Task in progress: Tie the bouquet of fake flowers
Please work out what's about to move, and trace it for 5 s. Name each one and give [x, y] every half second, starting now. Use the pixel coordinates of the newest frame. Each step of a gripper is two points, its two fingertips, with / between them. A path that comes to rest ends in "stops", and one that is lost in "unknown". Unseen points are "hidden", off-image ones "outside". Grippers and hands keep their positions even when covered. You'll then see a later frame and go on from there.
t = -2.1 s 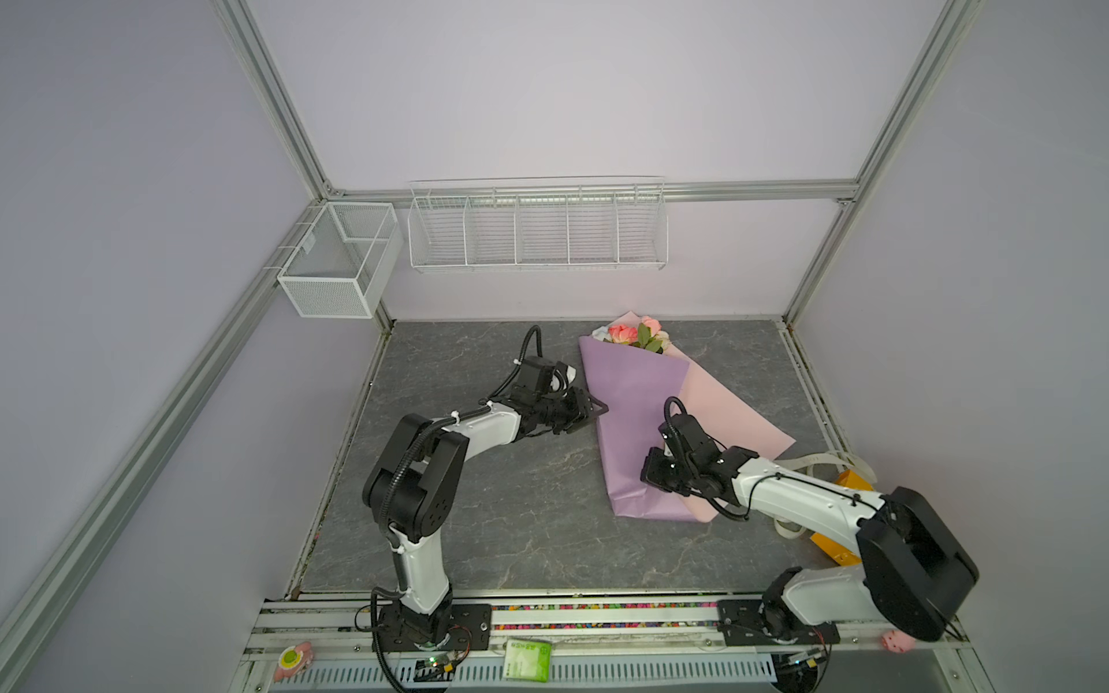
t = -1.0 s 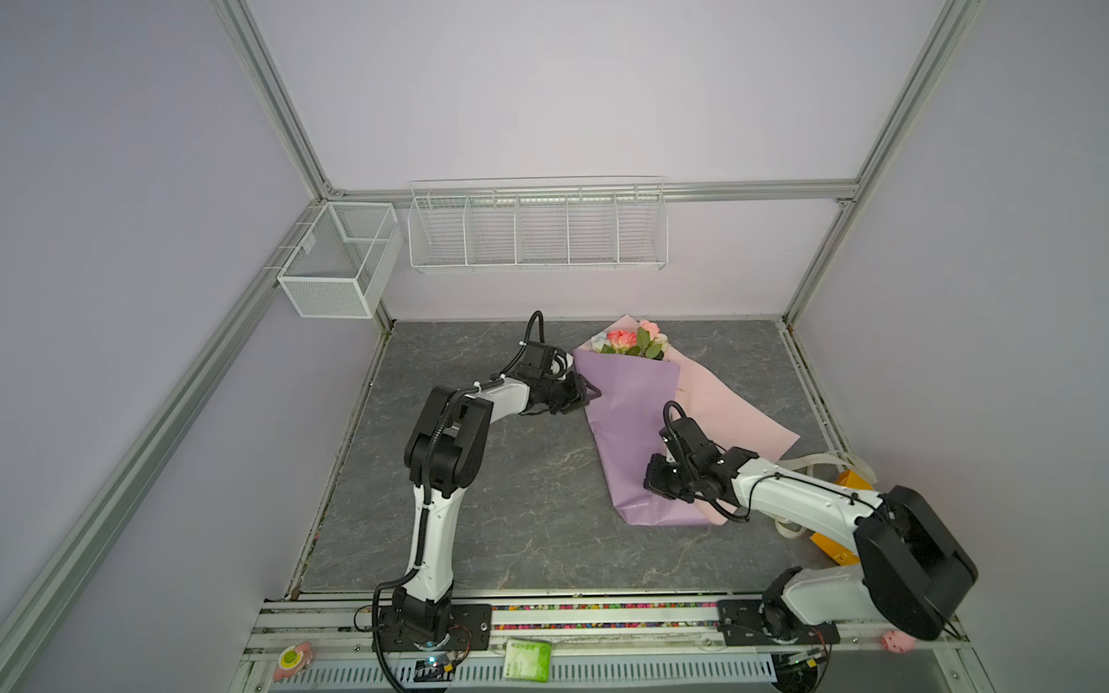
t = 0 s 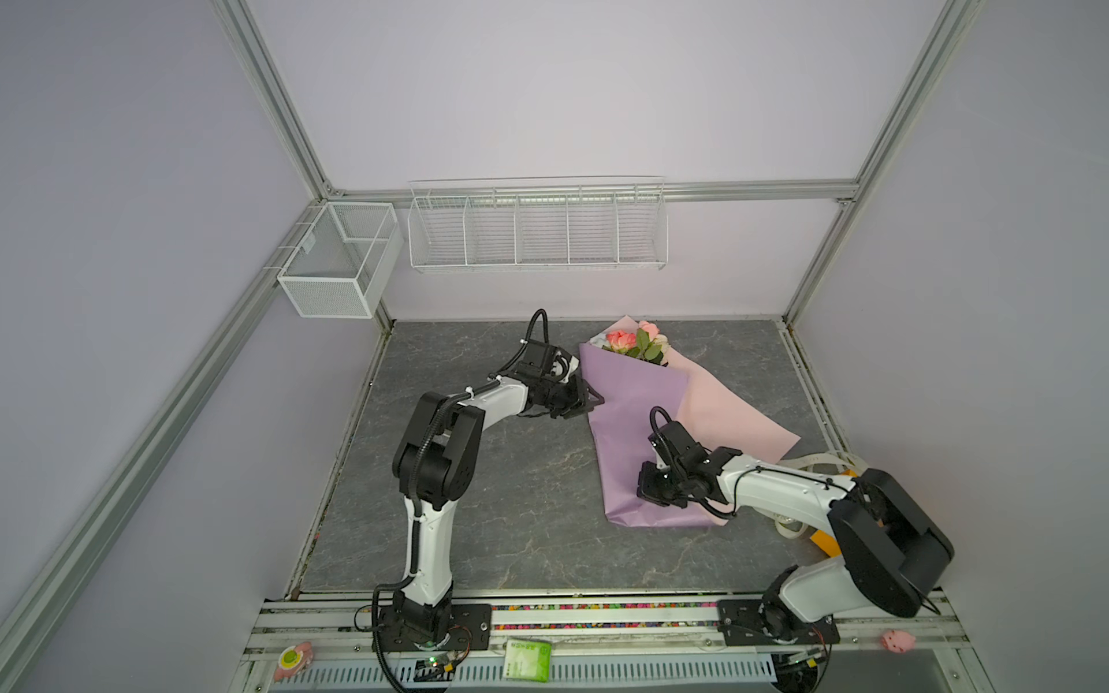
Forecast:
left gripper: [605, 404]/[601, 397] [613, 424]/[610, 418] [620, 445]/[619, 438] [616, 433]/[614, 427] [606, 407]/[604, 400] [591, 381]/[590, 375] [582, 371]/[580, 364] [598, 407]/[596, 401] [609, 432]/[607, 427] [598, 400]/[594, 393] [595, 386]/[592, 379]
right gripper: [639, 495]/[638, 489] [636, 495]/[633, 487] [632, 494]/[629, 485] [623, 509]/[622, 501] stops

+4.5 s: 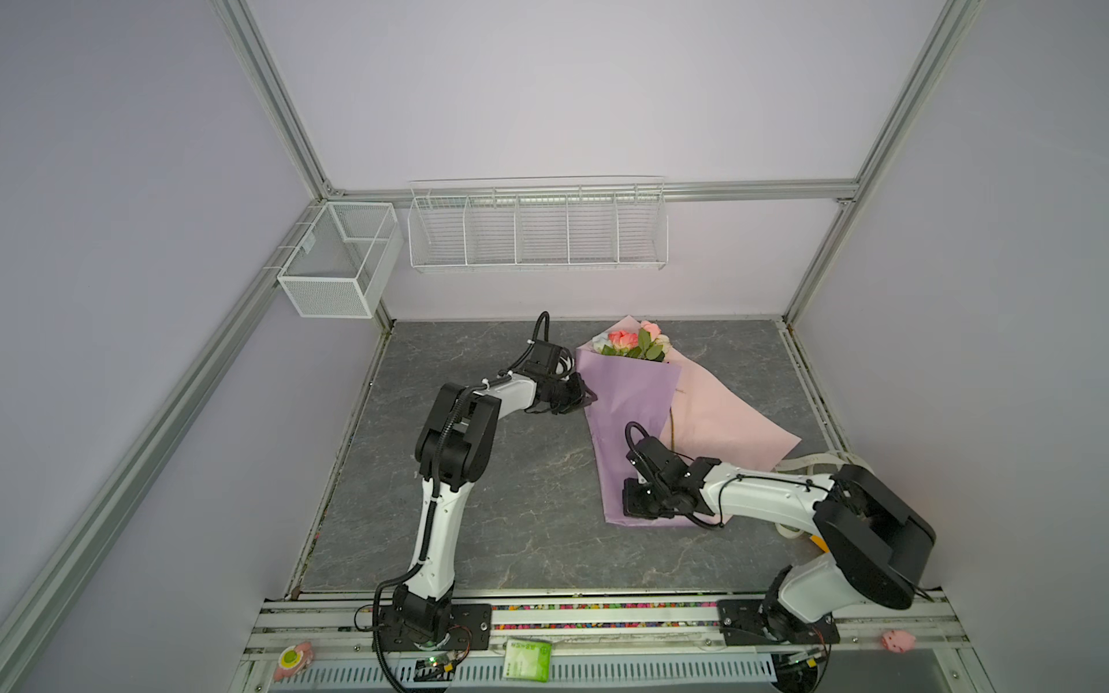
left gripper: [598, 400]/[594, 393] [595, 386]/[592, 379] [592, 372]/[590, 366] [589, 359]/[587, 352] [616, 412]/[615, 405] [642, 465]/[643, 458] [669, 518]/[671, 511] stops
right gripper: [626, 515]/[624, 506] [624, 512]/[622, 504] [622, 510]/[620, 501] [620, 508]/[619, 499] [657, 506]/[655, 498] [694, 504]/[691, 497] [731, 502]/[728, 495] [733, 498]/[730, 491] [735, 491]/[731, 484] [735, 474]/[730, 465] [736, 470]/[732, 462]

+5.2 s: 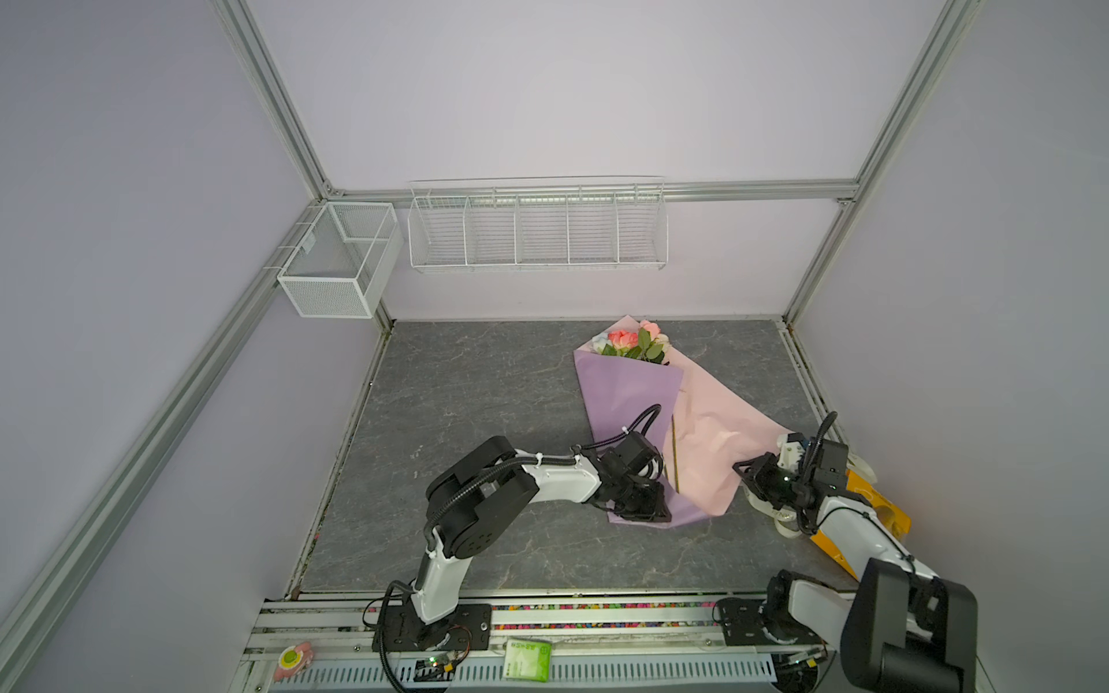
flower bouquet in purple paper: [669, 423] [667, 416] [645, 412] [634, 412] stops
left gripper: [669, 520]/[671, 513] [669, 520]/[671, 513] [664, 516]/[665, 509] [652, 495]/[655, 487] [624, 491]/[629, 478] [626, 494]/[630, 482] [624, 502]/[626, 494] [627, 499]/[631, 490] [632, 496]/[636, 485] [634, 495]/[638, 484] [624, 491]/[628, 482]
right gripper: [736, 471]/[733, 464] [730, 459]/[726, 452] [693, 444]/[690, 437] [667, 440]/[665, 430] [631, 441]/[631, 433] [615, 442]/[613, 433] [613, 443]/[611, 434] [615, 442]/[615, 433] [614, 442]/[614, 433] [615, 442]/[615, 434] [624, 441]/[623, 434]

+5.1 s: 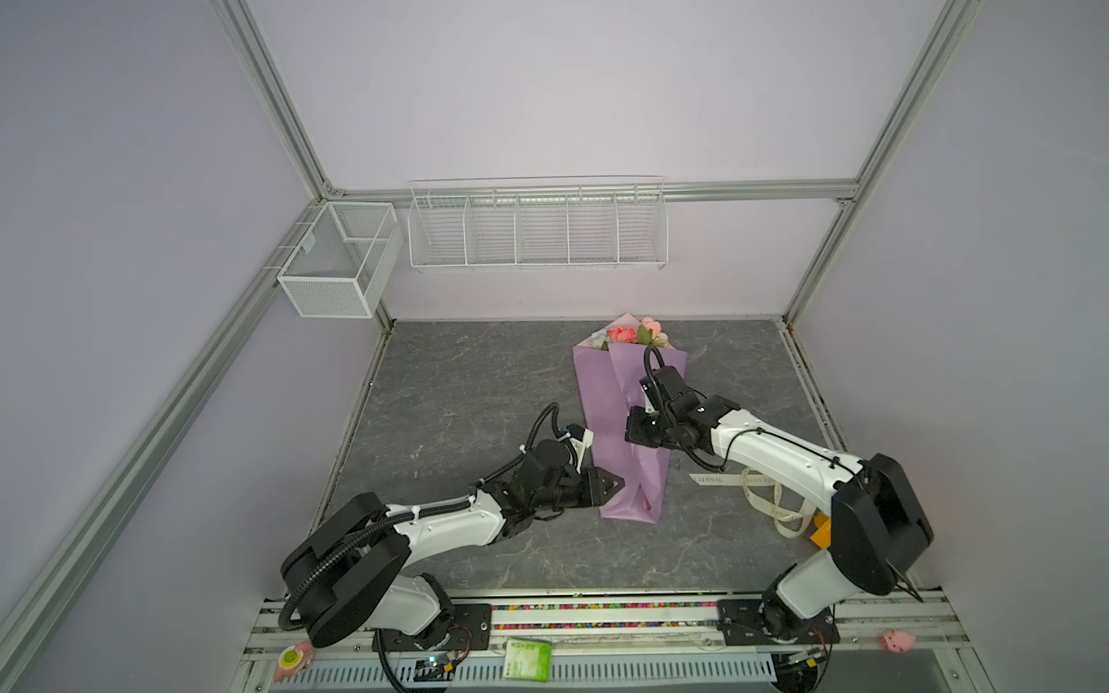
right gripper: [627, 440]/[626, 433] [646, 442]/[645, 435] [671, 449]/[667, 442] [637, 443]/[635, 436] [615, 440]/[613, 433] [609, 442]/[607, 435] [607, 441]/[607, 434] [620, 431]/[618, 424] [636, 463]/[632, 456] [627, 503]/[624, 496] [623, 512]/[619, 506]

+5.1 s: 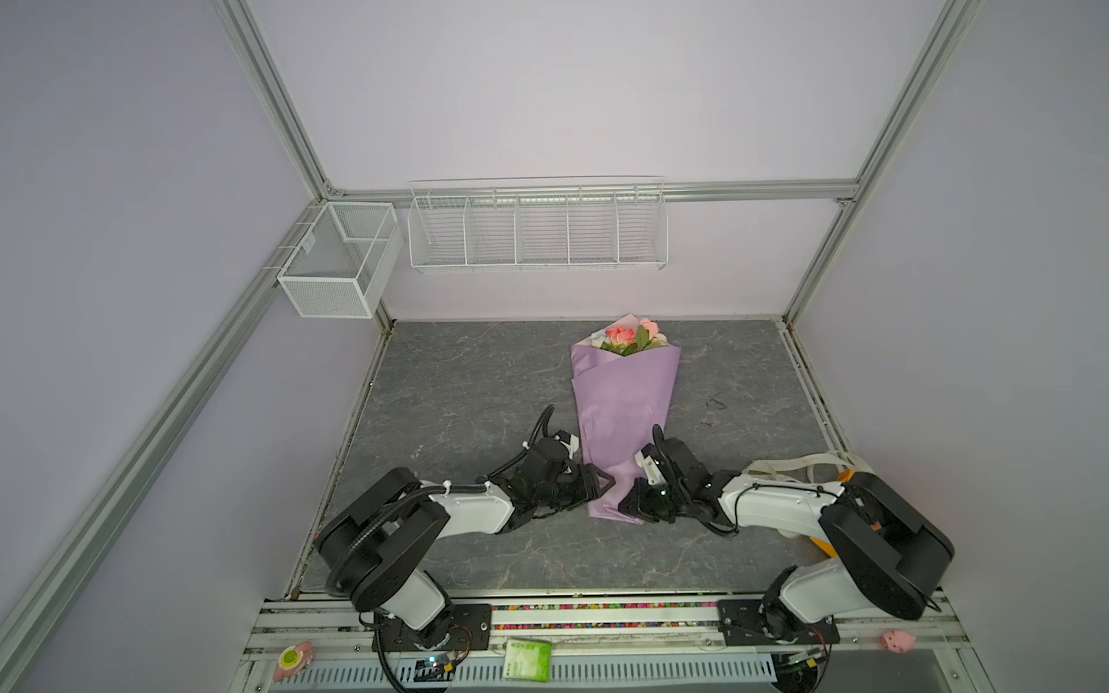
left gripper: [612, 487]/[613, 478] [612, 480]/[613, 471] [616, 486]/[617, 479] [618, 489]/[620, 482] [627, 493]/[628, 485] [630, 512]/[631, 504] [632, 520]/[633, 512] stops
right gripper: [622, 513]/[619, 506] [622, 513]/[619, 506] [633, 485]/[630, 478] [644, 451]/[641, 445] [645, 458]/[642, 453] [645, 456]/[642, 451] [652, 438]/[651, 432] [664, 410]/[662, 403] [672, 381]/[671, 376] [678, 372]/[676, 367] [674, 396]/[671, 390]

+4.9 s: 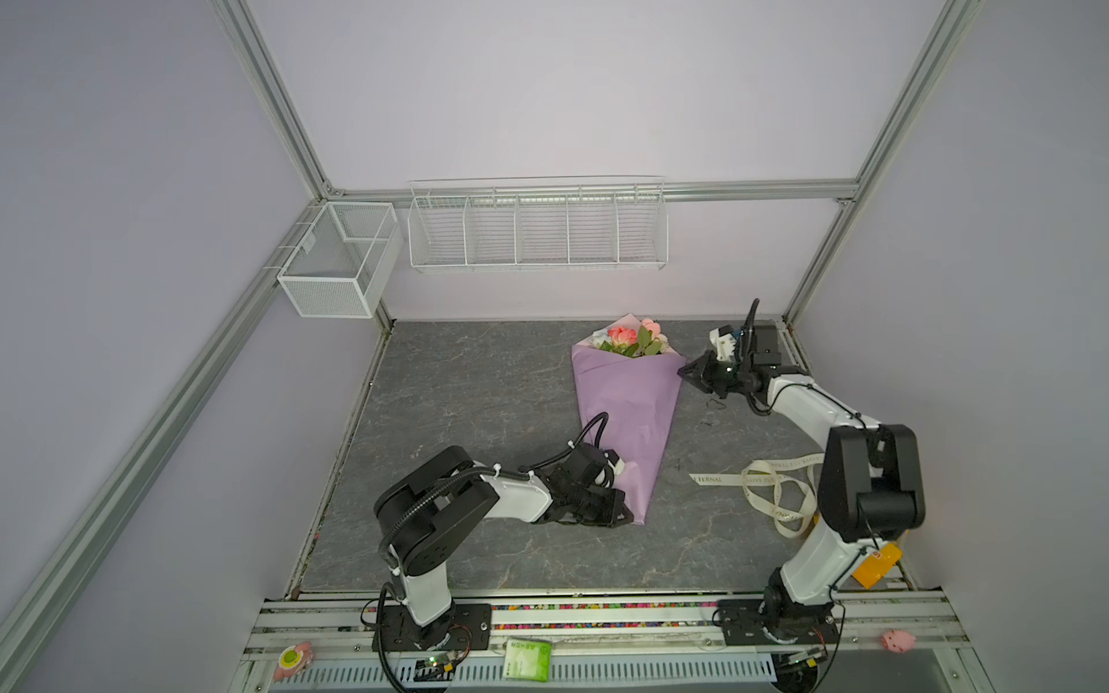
flower bouquet in purple paper: [627, 412] [627, 412] [627, 412] [627, 412] [625, 412] [623, 411] [617, 406] [612, 401] [600, 390] [589, 376] [591, 376]
left gripper: [631, 521]/[632, 515] [629, 521]/[631, 515] [629, 521]/[631, 515] [628, 523]/[630, 516] [621, 515]/[623, 508] [607, 463]/[610, 456] [599, 448]/[602, 442] [592, 434]/[594, 428] [581, 424]/[582, 417] [566, 408]/[568, 401] [563, 405]/[565, 397]
right gripper: [681, 376]/[677, 371] [645, 475]/[643, 468] [638, 483]/[637, 476] [636, 487]/[634, 480] [641, 500]/[637, 493] [653, 464]/[649, 458] [648, 439]/[645, 433] [644, 414]/[641, 408] [637, 394]/[634, 389] [638, 384]/[634, 378] [674, 388]/[669, 381]

